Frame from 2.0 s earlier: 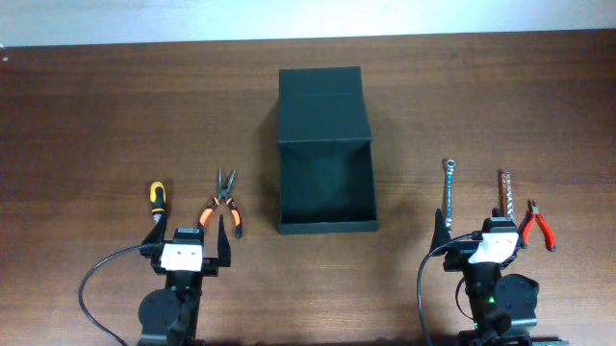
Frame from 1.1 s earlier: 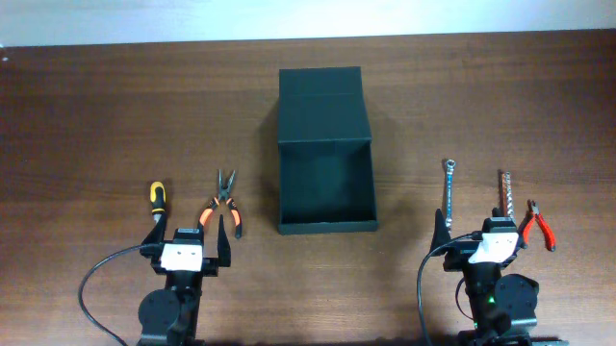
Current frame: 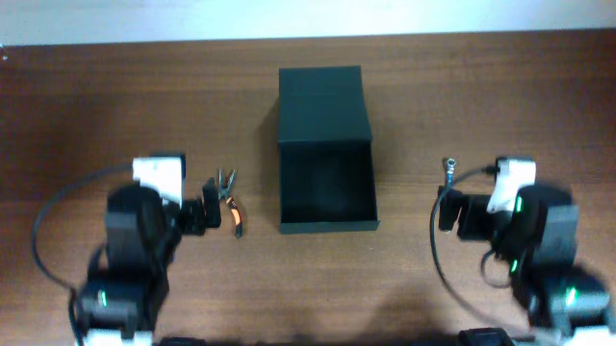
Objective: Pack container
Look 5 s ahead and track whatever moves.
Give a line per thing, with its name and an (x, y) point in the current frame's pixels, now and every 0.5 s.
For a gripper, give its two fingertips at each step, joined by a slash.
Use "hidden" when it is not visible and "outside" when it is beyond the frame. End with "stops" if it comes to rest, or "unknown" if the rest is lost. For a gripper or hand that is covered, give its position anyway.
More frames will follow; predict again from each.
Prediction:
silver wrench: (449, 196) (449, 196) (449, 196) (449, 196) (449, 196) (449, 196) (447, 190) (444, 161) (338, 176) (326, 199) (321, 208)
robot's left gripper: (154, 182)/(211, 181) (165, 182)/(219, 182) (165, 182)/(219, 182) (165, 182)/(219, 182) (165, 182)/(219, 182) (165, 182)/(219, 182) (165, 182)/(219, 182) (105, 185)/(161, 171) (91, 184)/(148, 168) stops
robot's right gripper: (441, 189)/(494, 191) (463, 181)/(513, 191) (443, 192)/(487, 199) (442, 197)/(483, 202) (427, 202)/(468, 202) (437, 200)/(456, 200) (445, 200)/(446, 200) (441, 165)/(442, 165) (338, 173)/(338, 173) (328, 204)/(330, 197) (366, 137)/(403, 107)

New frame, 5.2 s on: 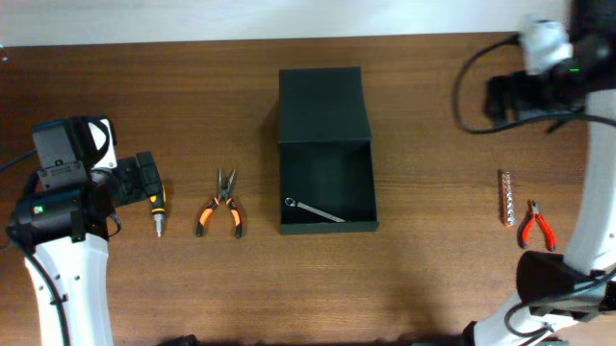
orange socket rail: (507, 198) (507, 198) (507, 198) (507, 198) (507, 198) (484, 159) (388, 161) (336, 189) (338, 205) (340, 214) (340, 214)
robot's right gripper: (491, 111)/(550, 103) (496, 198)/(549, 208) (495, 187)/(542, 193) (481, 202)/(522, 208) (501, 204)/(506, 205) (489, 190)/(490, 190) (366, 151)/(366, 150) (346, 215)/(349, 207) (370, 124)/(410, 91) (545, 172)/(603, 198) (509, 217)/(556, 237)

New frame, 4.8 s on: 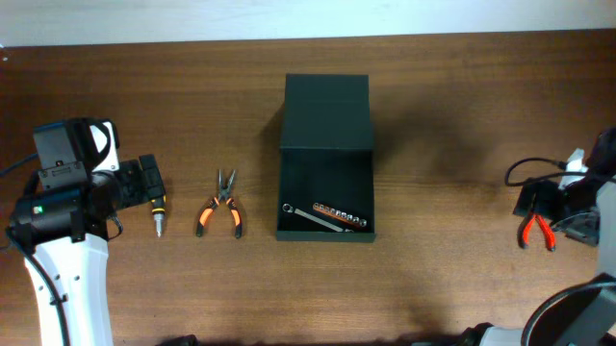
small red cutting pliers: (537, 226) (537, 226) (537, 226) (533, 224) (525, 217) (401, 102) (332, 180) (329, 199) stops
robot's left gripper: (96, 190)/(153, 174) (97, 191)/(153, 175) (97, 191)/(154, 175) (97, 192)/(154, 176) (97, 192)/(154, 176) (97, 192)/(155, 177) (97, 191)/(155, 177) (119, 191)/(178, 184) (205, 202)/(255, 201) (215, 207)/(260, 198) (216, 223)/(257, 207)
robot's right gripper: (518, 211)/(568, 232) (502, 220)/(547, 238) (498, 220)/(538, 237) (513, 223)/(525, 228) (508, 222)/(508, 222) (386, 119)/(386, 118) (335, 190)/(335, 190) (330, 193)/(351, 158) (440, 100)/(490, 87) (428, 126)/(473, 116) (428, 126)/(472, 115)

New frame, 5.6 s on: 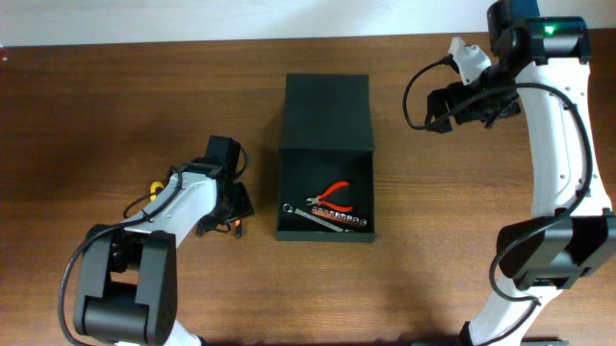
orange and black needle-nose pliers: (220, 204) (218, 206) hidden hidden hidden (309, 190) stops
robot's left gripper: (218, 221)/(243, 211) (228, 216)/(231, 215) (243, 137)/(246, 137) (330, 175)/(332, 178) (330, 207)/(331, 209) (299, 191)/(315, 210) (254, 136)/(297, 169) (72, 197)/(137, 182) (132, 208)/(179, 198) (143, 214)/(186, 205) (144, 213)/(187, 204)
robot's right gripper: (428, 126)/(472, 115) (428, 126)/(472, 116) (455, 109)/(504, 106) (559, 114)/(613, 139) (558, 115)/(612, 140) (558, 115)/(612, 140) (558, 115)/(612, 140) (558, 115)/(612, 140) (558, 115)/(612, 140) (558, 117)/(612, 141) (556, 122)/(611, 145)

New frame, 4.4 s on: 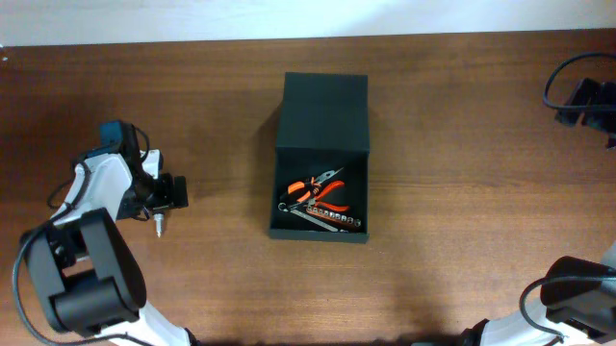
yellow and black screwdriver: (158, 208) (158, 208) (158, 208) (161, 208) (176, 194) (251, 128) (303, 168) (333, 196) stops
robot's left gripper: (141, 212)/(185, 203) (144, 213)/(186, 203) (148, 212)/(183, 204) (159, 209)/(171, 207) (161, 210)/(173, 208) (256, 125)/(267, 131) (318, 169)/(323, 178) (315, 197)/(317, 200) (290, 130)/(294, 134) (237, 113)/(237, 113) (271, 139)/(271, 139)
robot's right gripper: (559, 116)/(613, 140) (556, 121)/(611, 145) (555, 125)/(609, 149) (553, 128)/(608, 152) (553, 128)/(608, 152) (583, 131)/outside (581, 131)/outside (581, 132)/outside (526, 121)/(531, 122) (425, 130)/(425, 130) (392, 145)/(392, 145)

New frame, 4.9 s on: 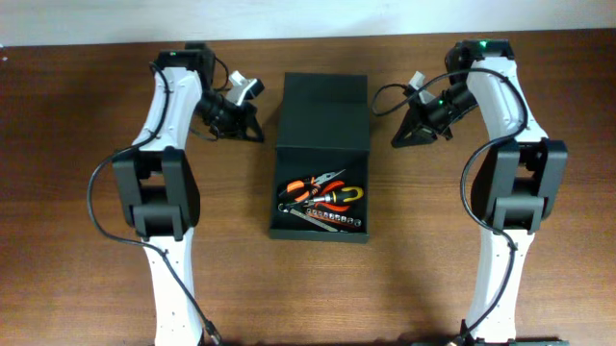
dark green box with hinged lid: (321, 158) (321, 158) (321, 156) (322, 144) (323, 136) (319, 194) stops
robot's left gripper: (266, 135)/(266, 135) (279, 138)/(279, 138) (287, 121)/(287, 121) (294, 108)/(294, 108) (286, 87)/(286, 87) (295, 67)/(295, 67) (234, 140)/(234, 140) (189, 186)/(189, 186) (164, 204)/(164, 204) (171, 203)/(171, 203) (203, 216)/(203, 216)
robot's right gripper: (394, 143)/(394, 143) (385, 147)/(385, 147) (365, 137)/(365, 137) (360, 126)/(360, 126) (370, 98)/(370, 98) (370, 86)/(370, 85) (431, 126)/(436, 125) (406, 187)/(411, 185) (335, 205)/(338, 203) (338, 200)/(338, 200) (429, 155)/(429, 155)

